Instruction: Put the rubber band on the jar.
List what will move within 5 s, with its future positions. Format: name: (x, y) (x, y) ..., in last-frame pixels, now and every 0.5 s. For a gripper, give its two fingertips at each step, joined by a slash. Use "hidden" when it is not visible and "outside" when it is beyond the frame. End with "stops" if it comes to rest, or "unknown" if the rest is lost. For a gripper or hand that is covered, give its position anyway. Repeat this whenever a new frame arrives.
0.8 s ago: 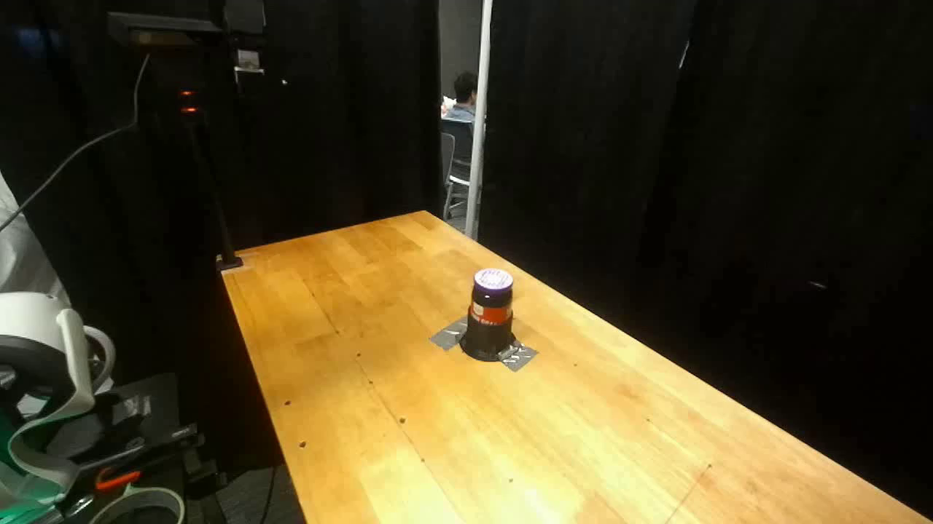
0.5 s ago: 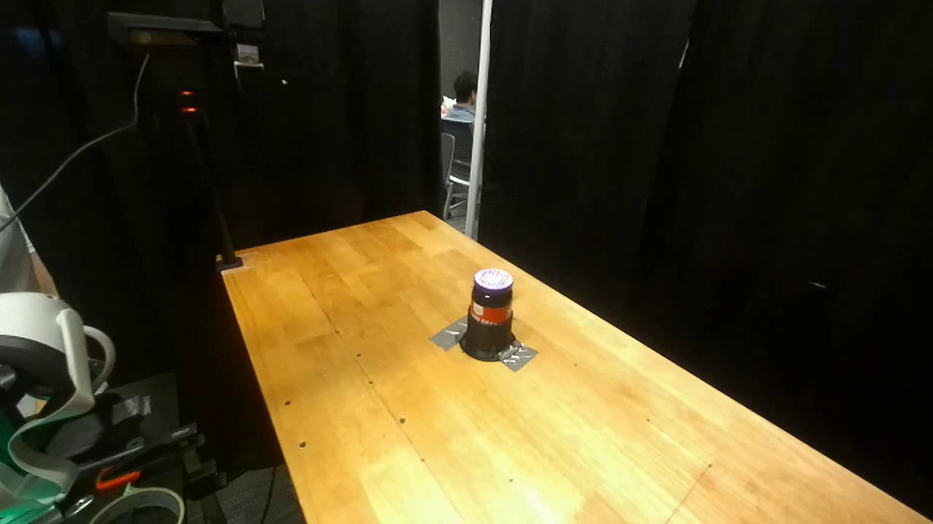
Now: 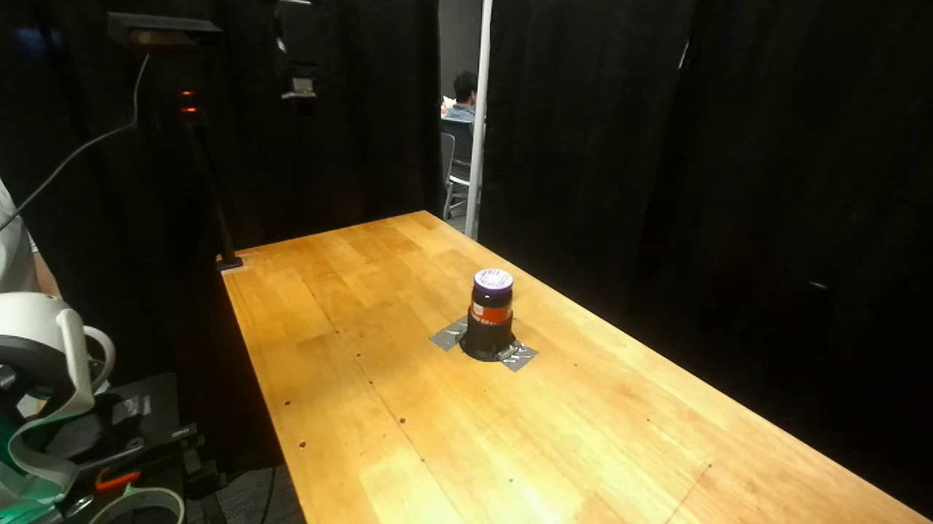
thin rubber band: (297, 95) (407, 181) (436, 215) (459, 246) (482, 263) (498, 271) (505, 282) (500, 286) (485, 287) (473, 291) (474, 295)
gripper: (307, 115)/(297, 111) (425, 200)/(403, 181) (470, 262)/(446, 240) (476, 278)/(453, 255) (496, 276)/(473, 254) (511, 285)/(488, 262) (517, 299)/(495, 275) (516, 309)/(495, 283) (491, 307)/(470, 278) (473, 317)/(453, 285) (459, 312)/(450, 297)

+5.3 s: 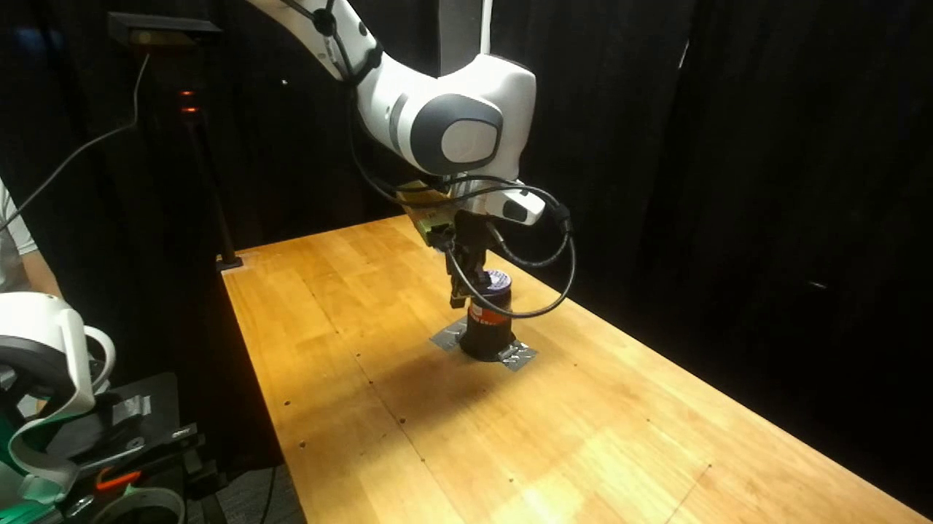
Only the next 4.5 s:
gripper: (457, 307)/(456, 305) (451, 323)/(451, 323) (461, 326)/(461, 325) (467, 317)/(467, 316) (456, 298)/(456, 297) (453, 295)/(453, 295) (446, 291)/(446, 291) (443, 300)/(442, 299) (454, 280)/(453, 280) (462, 273)/(461, 272)

